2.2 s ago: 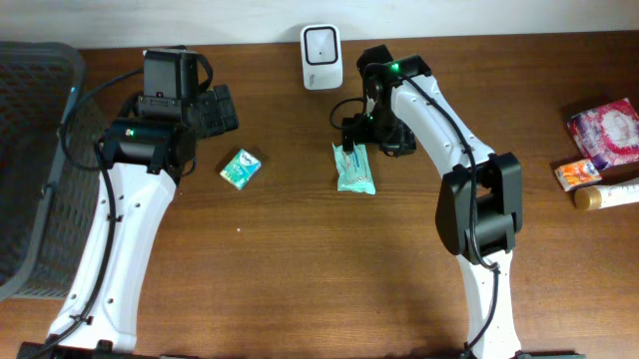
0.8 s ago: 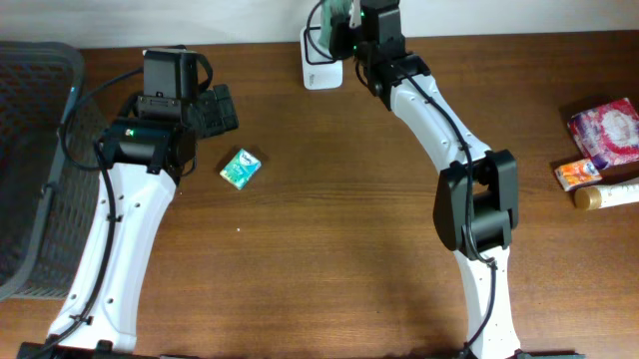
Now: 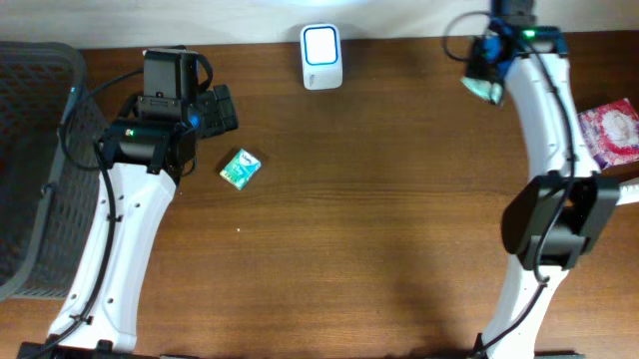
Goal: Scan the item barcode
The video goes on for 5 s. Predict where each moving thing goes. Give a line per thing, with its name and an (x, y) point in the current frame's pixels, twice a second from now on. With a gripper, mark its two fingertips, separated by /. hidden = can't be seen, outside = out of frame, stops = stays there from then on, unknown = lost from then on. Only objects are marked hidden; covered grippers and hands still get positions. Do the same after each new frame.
mint green wipes pouch: (483, 86) (555, 152) stops
small teal tissue pack: (241, 169) (241, 169) (241, 169) (289, 175) (368, 184) (368, 184) (370, 183) (346, 173) (356, 171) (342, 123) (324, 101)
robot's left gripper: (166, 117)/(220, 103) (166, 117)/(220, 103) (191, 121)/(243, 109) (221, 171)/(221, 171) (318, 133)/(335, 134) (191, 135)/(237, 124) stops
robot's right gripper: (488, 72)/(489, 72) (443, 103)/(480, 119) (397, 129)/(441, 125) (401, 128)/(445, 124) (401, 128)/(445, 124) (344, 165)/(365, 169) (366, 180)/(367, 180) (352, 175)/(369, 182) (354, 166)/(375, 169) (350, 129)/(350, 129) (363, 76)/(363, 75)

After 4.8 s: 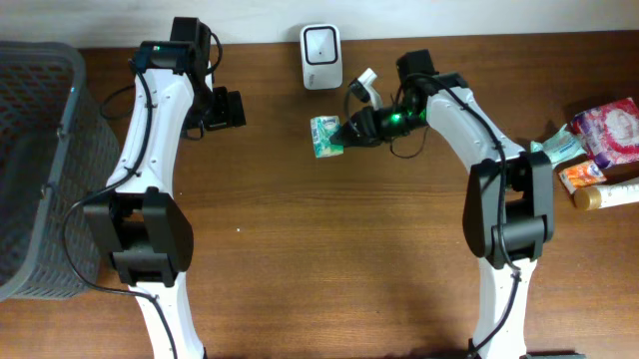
small teal tissue pack: (326, 137) (319, 48) (508, 104) hidden (538, 121) stops
robot's left gripper: (191, 136)/(237, 125) (191, 136)/(237, 125) (191, 136)/(238, 125) (192, 136)/(239, 125) (192, 137)/(239, 126) (192, 136)/(239, 126) (192, 137)/(239, 126) (192, 137)/(239, 126) (192, 137)/(239, 126) (193, 156)/(240, 145) (176, 259)/(228, 254)
robot's right gripper: (333, 139)/(333, 139) (331, 37)/(331, 37) (524, 78)/(524, 78) (533, 98)/(588, 102) (470, 266)/(528, 261) (453, 268)/(508, 247) (438, 235)/(492, 213) (459, 209)/(510, 208) (456, 215)/(506, 213) stops

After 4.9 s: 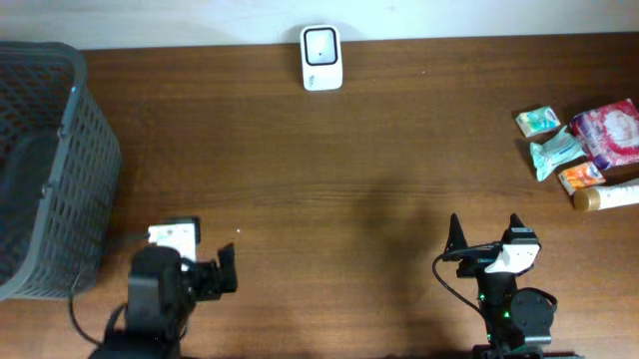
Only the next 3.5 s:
robot's left gripper: (179, 251)/(231, 246) (159, 223)/(211, 217) (161, 230)/(215, 226) stops

